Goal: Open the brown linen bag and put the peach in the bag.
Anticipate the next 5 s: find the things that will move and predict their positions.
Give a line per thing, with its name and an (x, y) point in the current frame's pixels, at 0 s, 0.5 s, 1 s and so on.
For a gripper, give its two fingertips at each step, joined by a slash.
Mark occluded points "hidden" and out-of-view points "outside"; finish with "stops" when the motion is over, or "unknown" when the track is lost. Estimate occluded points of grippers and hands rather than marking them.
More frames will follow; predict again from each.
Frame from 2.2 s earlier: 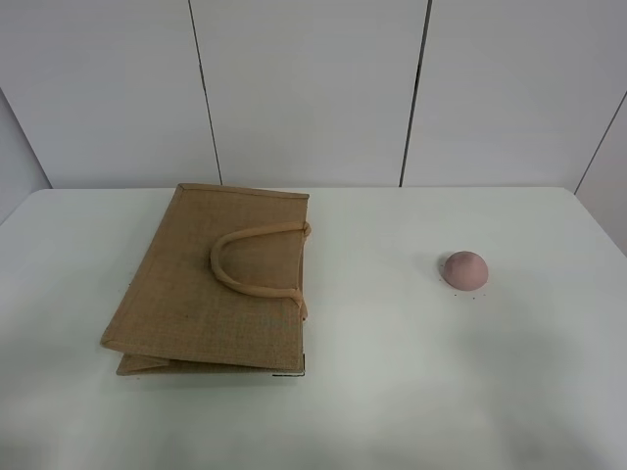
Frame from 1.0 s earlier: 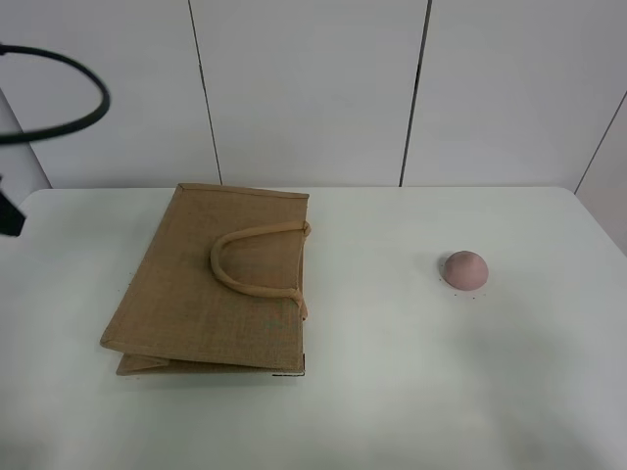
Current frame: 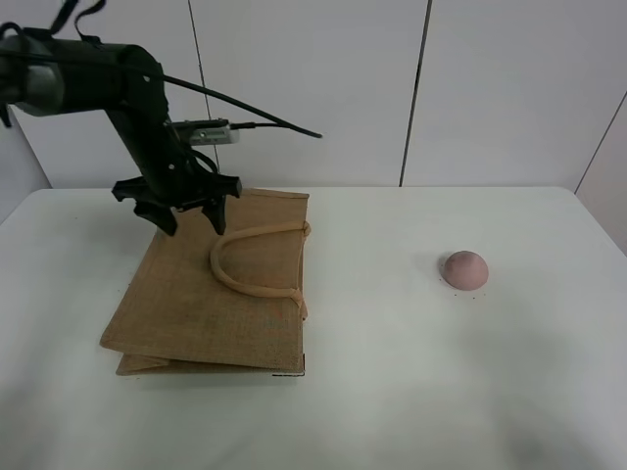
brown linen bag: (218, 281) (218, 281) (218, 281) (218, 281) (219, 281) (234, 268) (248, 256) (262, 243) stops
left gripper: (172, 235)/(220, 234) (185, 248)/(231, 248) (198, 260)/(241, 262) (205, 255)/(235, 258) (213, 242)/(223, 245) (207, 178)/(219, 181) (202, 114)/(214, 117) (196, 51)/(210, 53) stops
right gripper: outside outside outside outside outside outside outside outside (497, 231)/(571, 229) (471, 252)/(537, 251) (447, 273)/(498, 273)

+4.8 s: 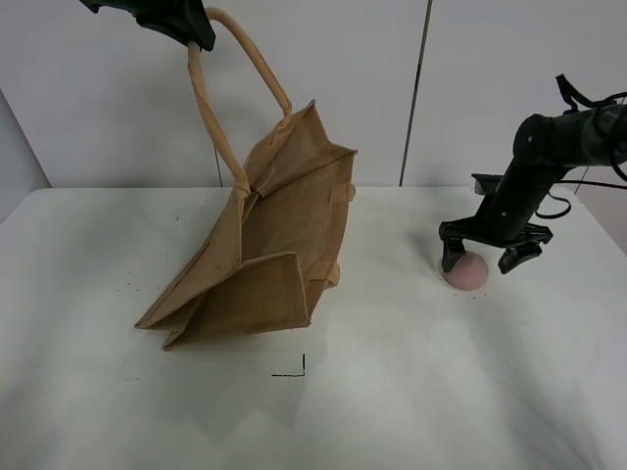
pink peach: (465, 270) (467, 270) (446, 196) (351, 166) (291, 188) (273, 216) (261, 231) (247, 248) stops
right gripper: (446, 272)/(504, 273) (448, 275)/(489, 273) (440, 202)/(460, 191) (346, 172)/(363, 158) (287, 194)/(299, 177) (269, 221)/(279, 204) (259, 218)/(285, 207) (258, 197)/(305, 189) (317, 179)/(372, 170) (429, 186)/(484, 180) (483, 189)/(544, 189)

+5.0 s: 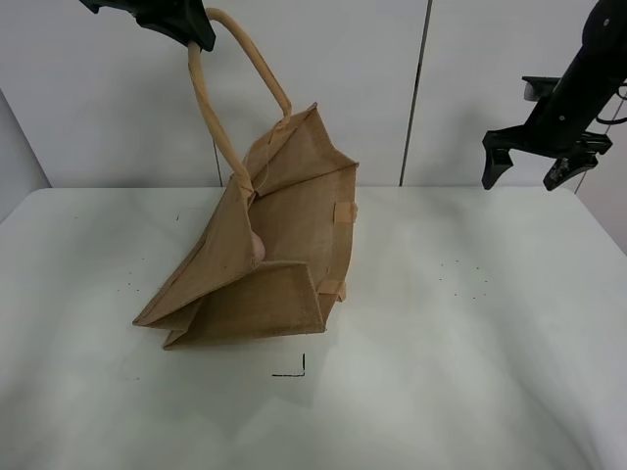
brown linen bag: (265, 247) (265, 247) (265, 247) (265, 247) (265, 247) (267, 248) (272, 264) (273, 273) stops
left gripper: (196, 48)/(210, 51) (196, 48)/(210, 51) (196, 48)/(210, 51) (196, 48)/(210, 51) (196, 48)/(210, 51) (197, 55)/(210, 57) (223, 144)/(235, 147) (233, 204)/(256, 208) (190, 206)/(233, 211) (116, 197)/(163, 198) (75, 192)/(128, 189)
right gripper: (487, 189)/(549, 190) (549, 288)/(625, 282) (593, 394)/(625, 390) outside outside outside outside outside outside outside outside

